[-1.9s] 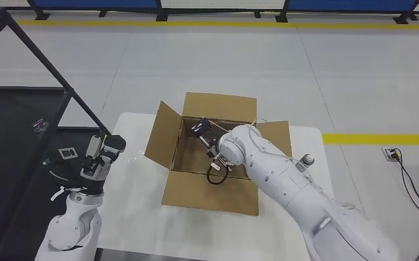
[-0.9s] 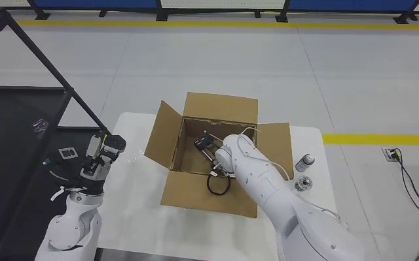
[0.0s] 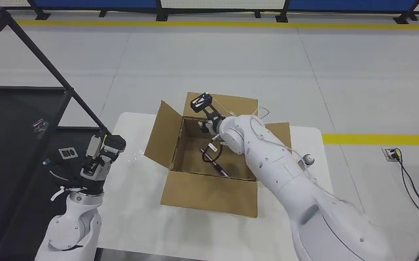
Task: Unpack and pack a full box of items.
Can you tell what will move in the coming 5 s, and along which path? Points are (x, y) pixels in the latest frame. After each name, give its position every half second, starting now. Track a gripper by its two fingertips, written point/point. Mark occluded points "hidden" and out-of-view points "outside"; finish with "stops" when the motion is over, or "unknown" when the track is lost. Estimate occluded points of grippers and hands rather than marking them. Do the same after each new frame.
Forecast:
silver cylindrical metal part: hidden hidden (303, 183) (303, 183) (308, 177) (317, 168) (258, 148) hidden hidden hidden hidden
robot's right gripper: (196, 125)/(209, 116) (214, 130)/(252, 113) (296, 168)/(343, 169) (292, 188)/(330, 191) (288, 181)/(320, 185) (308, 164)/(324, 167) (258, 123)/(276, 118) (210, 149)/(222, 140) (210, 155)/(224, 146) (205, 154)/(229, 139) (197, 131)/(224, 115)

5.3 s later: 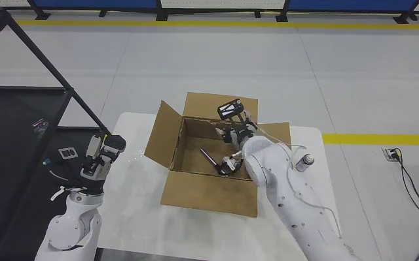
small spray can: (304, 163) (304, 163) (305, 162) (305, 161) (305, 154) (302, 123) (270, 128) (231, 142) (215, 149) stops
robot's left gripper: (119, 137)/(95, 138) (119, 137)/(95, 138) (119, 137)/(95, 138) (119, 137)/(95, 138) (119, 137)/(95, 138) (119, 137)/(95, 138) (119, 137)/(95, 138) (119, 137)/(95, 138) (119, 137)/(95, 138) (120, 138)/(97, 138) (137, 149)/(128, 143)
robot's right gripper: (214, 132)/(249, 116) (298, 154)/(346, 162) (292, 166)/(327, 176) (289, 155)/(321, 165) (307, 151)/(317, 154) (308, 111)/(321, 114) (218, 112)/(228, 108) (208, 142)/(216, 138) (206, 146)/(222, 139) (201, 135)/(224, 126) (212, 124)/(251, 118)

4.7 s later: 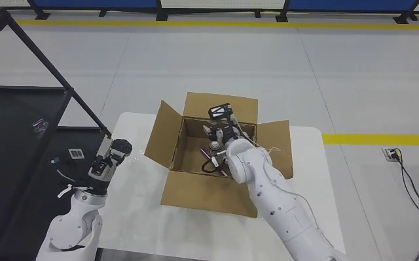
robot's left gripper: (126, 142)/(108, 139) (141, 149)/(133, 142) (166, 153)/(163, 147) (185, 154)/(186, 148) (191, 154)/(194, 146) (192, 154)/(196, 145) (189, 154)/(195, 142) (187, 154)/(192, 140) (187, 152)/(192, 139) (167, 147)/(162, 136) (156, 190)/(151, 175)
robot's right gripper: (201, 129)/(232, 119) (212, 125)/(250, 119) (245, 121)/(273, 123) (279, 124)/(295, 130) (282, 128)/(298, 142) (277, 130)/(278, 136) (237, 132)/(245, 135) (216, 140)/(234, 138) (213, 143)/(234, 142) (218, 131)/(238, 129) (236, 113)/(252, 121)

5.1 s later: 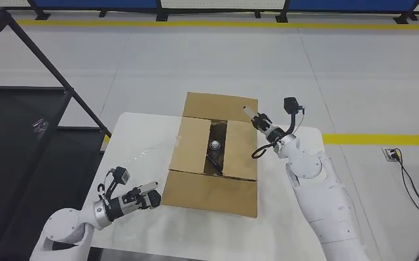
cardboard box: (213, 153) (213, 153) (213, 147) (215, 144) (215, 146) (214, 150) (213, 153) stops
robot's left gripper: (159, 198)/(155, 183) (170, 201)/(162, 186) (173, 187)/(158, 170) (175, 174)/(162, 157) (179, 162)/(173, 147) (184, 155)/(183, 143) (185, 153)/(185, 142) (186, 148)/(190, 138) (190, 146)/(194, 135) (158, 131)/(146, 120) (131, 130)/(113, 122)
robot's right gripper: (244, 107)/(258, 118) (253, 98)/(271, 114) (245, 100)/(259, 116) (254, 92)/(260, 109) (257, 89)/(257, 101) (249, 94)/(254, 100) (245, 109)/(251, 117) (231, 113)/(239, 129) (225, 127)/(235, 141) stops

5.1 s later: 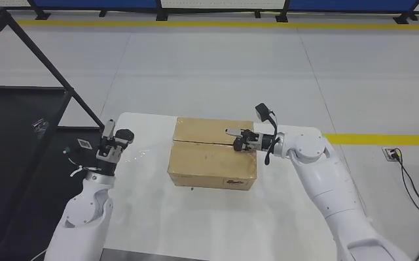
clear tape strip: (135, 157) (135, 157) (138, 152) (145, 143) (144, 141) (142, 141) (142, 141) (143, 140) (143, 139) (137, 135) (138, 126)
robot's left gripper: (128, 132)/(110, 121) (144, 156)/(125, 134) (155, 151)/(140, 127) (145, 138)/(126, 117) (135, 133)/(113, 115) (125, 136)/(102, 119) (136, 158)/(117, 139) (147, 159)/(131, 138) (136, 142)/(112, 124) (120, 130)/(91, 118) (114, 113)/(83, 104)

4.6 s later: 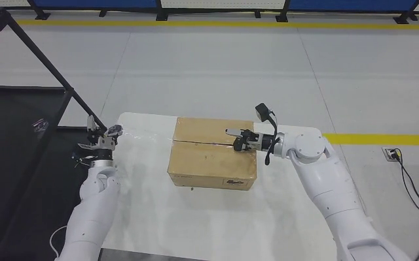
clear tape strip: (136, 134) (139, 124) (143, 115) (147, 106) (166, 104) (189, 105) (199, 111) (210, 116) (221, 121) (231, 127) (237, 131)
robot's left gripper: (118, 127)/(89, 116) (114, 110)/(81, 101) (127, 102)/(95, 92) (143, 97)/(116, 86) (165, 96)/(147, 83) (188, 99)/(178, 85) (199, 102)/(192, 90) (208, 109)/(203, 99) (220, 114)/(219, 103) (232, 120)/(235, 108) (238, 126)/(244, 114)
robot's right gripper: (227, 130)/(236, 143) (227, 130)/(235, 143) (239, 123)/(242, 138) (248, 126)/(248, 140) (260, 128)/(257, 140) (269, 131)/(264, 143) (271, 133)/(266, 145) (271, 134)/(265, 146) (283, 139)/(274, 149) (290, 142)/(279, 153) (291, 143)/(280, 154)

